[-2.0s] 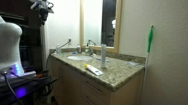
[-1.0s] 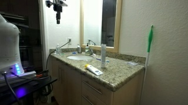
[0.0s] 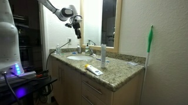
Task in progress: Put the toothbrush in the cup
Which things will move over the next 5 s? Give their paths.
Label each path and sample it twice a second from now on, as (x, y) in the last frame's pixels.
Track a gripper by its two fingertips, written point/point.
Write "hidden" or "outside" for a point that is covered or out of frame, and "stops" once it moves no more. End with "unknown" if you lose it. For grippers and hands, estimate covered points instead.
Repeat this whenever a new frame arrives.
blue toothbrush: (103, 60) (103, 60) (103, 60) (103, 60) (103, 60) (103, 60) (103, 60) (103, 60) (102, 60) (102, 59) (102, 47)
gripper: (79, 39)/(81, 38) (93, 41)/(95, 40) (96, 44)/(100, 43) (96, 51)/(101, 51) (101, 52)/(105, 51) (100, 56)/(105, 54) (103, 60)/(106, 59) (104, 62)/(108, 60) (102, 61)/(103, 61) (102, 60)/(102, 60) (104, 48)/(104, 48)

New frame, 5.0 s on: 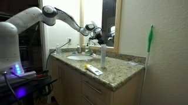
blue toothbrush: (102, 47) (100, 42) (94, 40) (86, 37) (81, 36) (78, 34) (77, 29) (79, 25) (82, 23) (82, 22) (81, 24)
gripper: (104, 48)/(104, 48) (101, 42)/(101, 42) (97, 40)/(96, 40) (87, 36)/(87, 35) (84, 35)/(84, 35) (79, 33)/(78, 33) (78, 28)/(78, 28) (79, 22)/(79, 22) (83, 20)/(82, 20) (82, 20)/(82, 20) (80, 19)/(79, 19)

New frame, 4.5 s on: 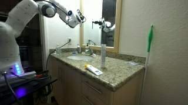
blue toothbrush: (82, 22) (81, 24) (81, 26) (81, 28) (83, 34) (82, 36) (81, 38) (81, 40) (80, 42) (80, 43) (80, 44)
gripper: (82, 20)/(82, 20) (79, 19)/(79, 19) (78, 19)/(78, 19) (81, 26)/(81, 26) (84, 32)/(83, 32) (83, 34)/(82, 34) (83, 35)/(82, 35) (82, 39)/(82, 39) stops

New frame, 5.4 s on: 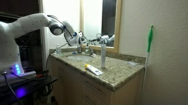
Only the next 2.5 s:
gripper: (82, 41)/(81, 41) (82, 41)/(81, 41) (82, 41)/(81, 41) (83, 43)/(83, 43) (83, 45)/(81, 45) (82, 38)/(77, 38)

